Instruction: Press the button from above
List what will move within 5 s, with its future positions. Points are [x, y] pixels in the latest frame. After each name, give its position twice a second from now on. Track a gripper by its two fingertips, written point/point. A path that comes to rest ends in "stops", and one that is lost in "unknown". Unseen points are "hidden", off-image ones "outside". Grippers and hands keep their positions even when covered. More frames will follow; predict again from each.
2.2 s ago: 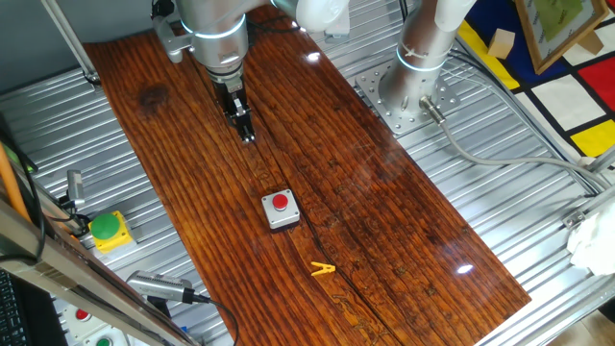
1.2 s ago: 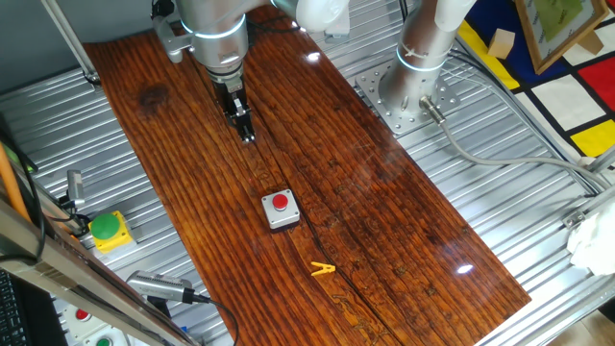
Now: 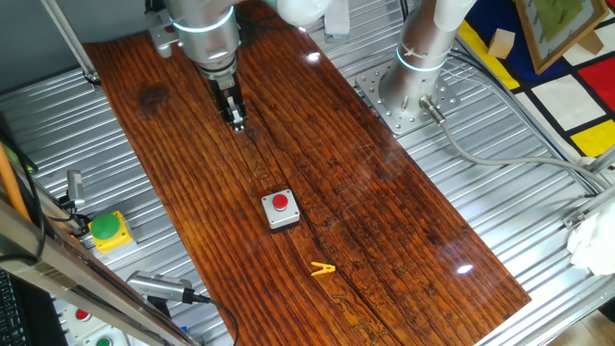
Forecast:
gripper: [239, 131]/[235, 123] [237, 130]/[236, 128] [237, 130]/[236, 128] [237, 130]/[236, 128] [237, 130]/[236, 128] [246, 132]/[246, 132] [271, 135]/[271, 135] [274, 132]/[274, 132] [272, 134]/[272, 134] [269, 137]/[269, 137] [265, 139]/[265, 139]

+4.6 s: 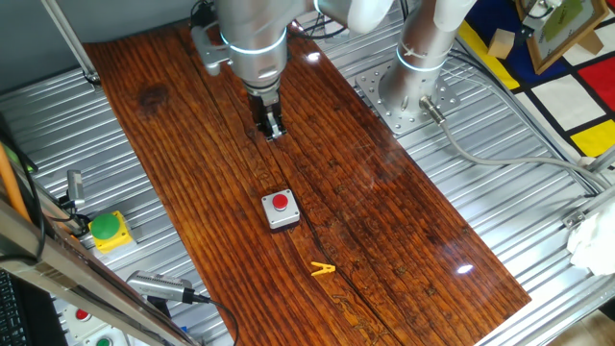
wooden block: [501, 43] [501, 43] [501, 43] [501, 43] [501, 43] [501, 43] [501, 42] [501, 38] [503, 34] [504, 29] [505, 27]
gripper: [269, 137]/[269, 137] [264, 139]/[264, 139] [256, 137]/[256, 137] [249, 136]/[249, 136] [242, 139]/[242, 139] [239, 143]/[239, 143] [245, 151]/[245, 151] [250, 157]/[250, 157] [258, 160]/[258, 160] [263, 165]/[263, 165] [263, 166]/[263, 164]

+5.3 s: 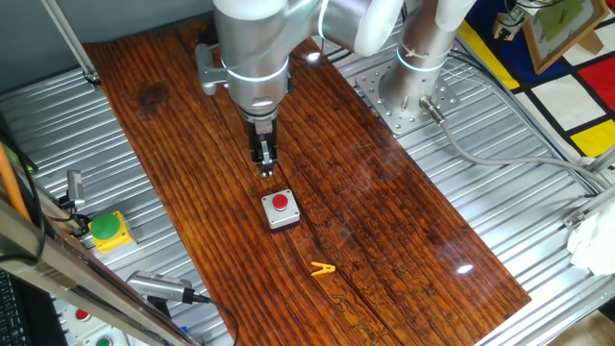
gripper: [264, 169]/[262, 162] [265, 176]/[260, 155] [264, 183]/[257, 153] [261, 190]/[254, 160] [264, 191]/[257, 161] [269, 192]/[263, 163] [271, 191]/[264, 161] [270, 193]/[264, 163] stops

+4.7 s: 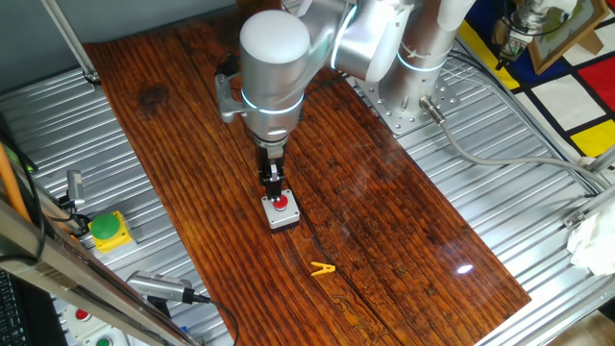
wooden block: [505, 32] [505, 32] [505, 29] [505, 27] [505, 25] [505, 23] stops

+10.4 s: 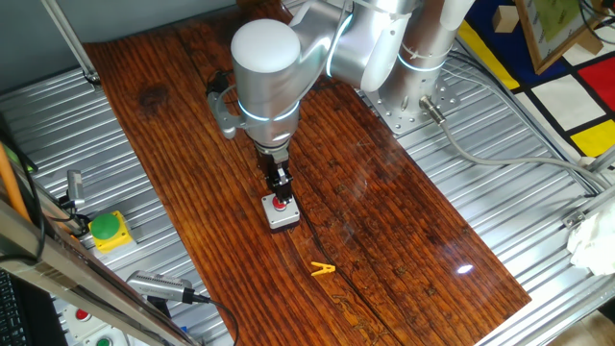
gripper: [281, 199]/[267, 172] [279, 199]/[265, 172] [278, 199]/[264, 172] [277, 199]/[263, 172] [276, 199]/[262, 173] [275, 197]/[264, 176] [280, 197]/[266, 170] [281, 196]/[267, 169] [277, 184]/[265, 161] [271, 163]/[262, 148] [263, 151]/[260, 146]

